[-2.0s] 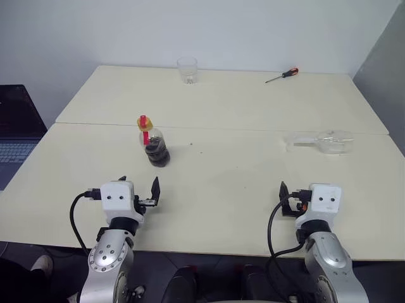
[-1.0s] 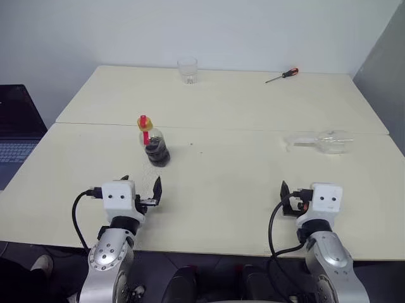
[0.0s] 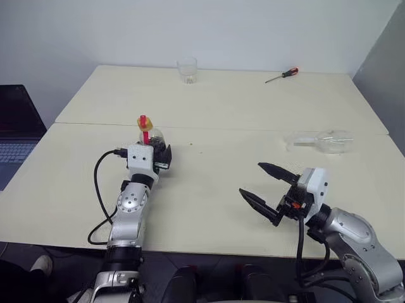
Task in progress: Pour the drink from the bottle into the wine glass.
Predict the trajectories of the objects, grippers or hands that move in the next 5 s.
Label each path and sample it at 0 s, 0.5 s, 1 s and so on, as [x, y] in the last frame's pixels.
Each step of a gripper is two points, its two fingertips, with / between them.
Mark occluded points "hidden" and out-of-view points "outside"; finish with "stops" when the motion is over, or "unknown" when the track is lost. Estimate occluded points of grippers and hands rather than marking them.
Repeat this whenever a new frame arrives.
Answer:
plastic bottle of dark drink: [154, 145] [155, 142] [158, 143] [177, 139] [191, 138] [203, 147] [213, 153] [213, 153] stops
yellow bottle cap: [144, 122] [146, 120] [150, 121] [171, 117] [187, 114] [201, 123] [212, 129] [212, 129] stops
left gripper: [143, 140]/[170, 145] [146, 133]/[173, 135] [152, 134]/[171, 134] [173, 132]/[191, 137] [190, 132]/[206, 138] [205, 141]/[218, 149] [217, 147]/[228, 157] [218, 147]/[229, 157] stops
right gripper: [239, 189]/[258, 163] [231, 184]/[248, 155] [230, 184]/[247, 155] [220, 141]/[241, 118] [209, 122]/[231, 101] [200, 125]/[220, 102] [191, 129]/[209, 104] [196, 124]/[207, 109] [201, 120]/[205, 114] [196, 127]/[205, 112] [198, 125]/[206, 114]

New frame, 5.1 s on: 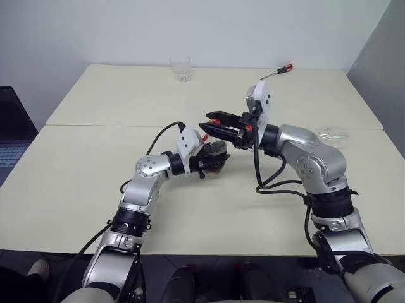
plastic bottle of dark drink: [215, 150] [211, 167] [207, 189] [209, 180] [208, 163] [217, 150] [217, 145] [217, 152] [217, 166] [217, 177] [214, 166]
yellow bottle cap: [214, 126] [213, 144] [212, 166] [212, 157] [208, 139] [217, 125] [218, 119] [218, 127] [219, 141] [220, 153] [215, 141]
left gripper: [220, 145]/[230, 155] [219, 162]/[228, 173] [218, 184]/[224, 198] [219, 175]/[226, 187] [216, 157]/[225, 168] [221, 143]/[233, 153] [220, 140]/[233, 149] [222, 147]/[233, 157] [224, 160]/[233, 172] [227, 170]/[235, 183] [225, 159]/[233, 171]
right gripper: [199, 124]/[206, 114] [200, 146]/[202, 134] [202, 174]/[197, 158] [209, 171]/[204, 149] [216, 148]/[219, 120] [202, 119]/[220, 97] [200, 119]/[213, 103] [202, 129]/[208, 117] [203, 146]/[205, 133] [208, 166]/[204, 146] [212, 162]/[210, 128]

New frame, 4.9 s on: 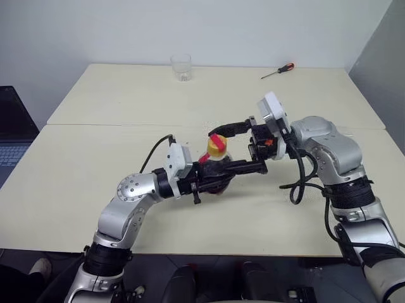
plastic bottle of dark drink: [216, 169] [207, 153] [209, 145] [209, 150] [207, 149] [205, 148] [208, 144] stops
yellow bottle cap: [217, 144] [207, 127] [209, 120] [209, 123] [206, 122] [204, 122] [206, 116] [208, 114] stops
left gripper: [228, 163]/[235, 175] [216, 146]/[225, 157] [216, 140]/[227, 149] [216, 143]/[227, 153] [214, 141]/[225, 151] [213, 141]/[223, 151] [214, 137]/[225, 146] [216, 136]/[228, 145] stops
right gripper: [214, 169]/[208, 134] [205, 133]/[217, 103] [194, 124]/[212, 97] [194, 124]/[211, 98] [209, 129]/[227, 104] [224, 136]/[240, 112] [202, 129]/[220, 102] [196, 122]/[215, 97] [197, 119]/[216, 93] [197, 116]/[216, 90] [201, 118]/[220, 91]

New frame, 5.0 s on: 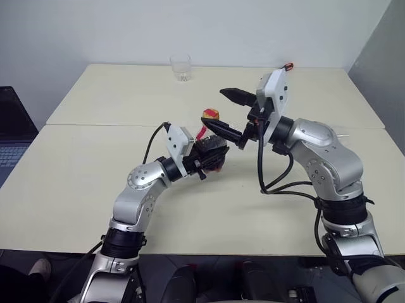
yellow bottle cap: [211, 116] [211, 117] [210, 117] [211, 114] [211, 111] [212, 110] [213, 110] [213, 110] [214, 110] [215, 108] [238, 126]
right gripper: [201, 118]/[220, 91] [209, 123]/[227, 95] [234, 117]/[253, 94] [220, 118]/[237, 95] [201, 116]/[218, 93] [204, 116]/[222, 93] [215, 121]/[232, 97] [209, 124]/[224, 100] [198, 118]/[214, 97] [200, 109]/[208, 99] [224, 126]/[231, 118]

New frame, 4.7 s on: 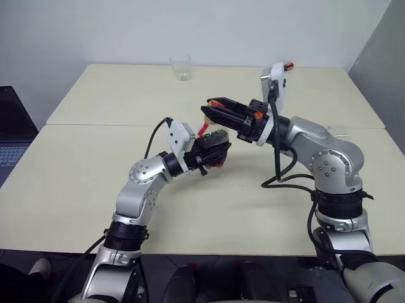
plastic bottle of dark drink: [214, 140] [206, 149] [191, 149] [150, 130] [114, 131] [83, 132] [78, 137] [78, 139] stops
yellow bottle cap: [215, 107] [253, 139] [285, 165] [277, 168] [255, 163] stops
left gripper: [220, 134]/[232, 143] [212, 142]/[224, 152] [194, 143]/[208, 151] [147, 125]/[166, 128] [110, 125]/[129, 127] [76, 125]/[94, 126] [66, 127]/[91, 126] [84, 137]/[112, 139] [117, 151]/[144, 158] [151, 165]/[175, 178] [177, 152]/[197, 174]
right gripper: [201, 107]/[207, 100] [240, 138]/[247, 131] [272, 163]/[282, 157] [270, 165]/[285, 157] [242, 166]/[262, 145] [215, 175]/[229, 145] [211, 171]/[225, 141] [219, 168]/[235, 142] [233, 168]/[251, 146] [247, 168]/[267, 150] [268, 147]/[292, 138]

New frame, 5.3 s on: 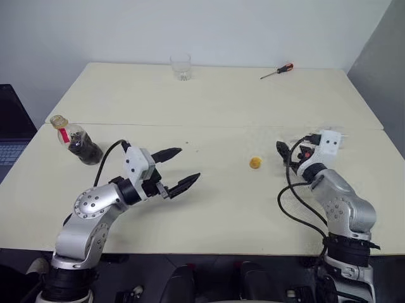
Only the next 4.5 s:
plastic bottle of dark drink: [79, 141] [78, 142] [77, 142] [76, 143] [75, 143] [68, 146] [71, 145] stops
clear wine glass: [318, 138] [317, 137] [316, 137] [315, 136] [314, 135] [276, 101] [239, 102] [217, 118] [205, 129] [208, 132]
left gripper: [182, 149]/[201, 173] [187, 146]/[204, 170] [188, 146]/[205, 170] [189, 145]/[206, 170] [190, 145]/[206, 169] [187, 148]/[204, 173] [166, 154]/[188, 175] [140, 166]/[169, 183] [126, 170]/[158, 183] [137, 163]/[167, 177]
right gripper: [277, 141]/[302, 137] [296, 133]/[320, 134] [297, 130]/[314, 134] [297, 128]/[308, 133] [298, 129]/[302, 133] [261, 109]/[267, 110] [226, 111]/[233, 111] [209, 127]/[219, 127] [197, 140]/[211, 137] [189, 157]/[211, 143]

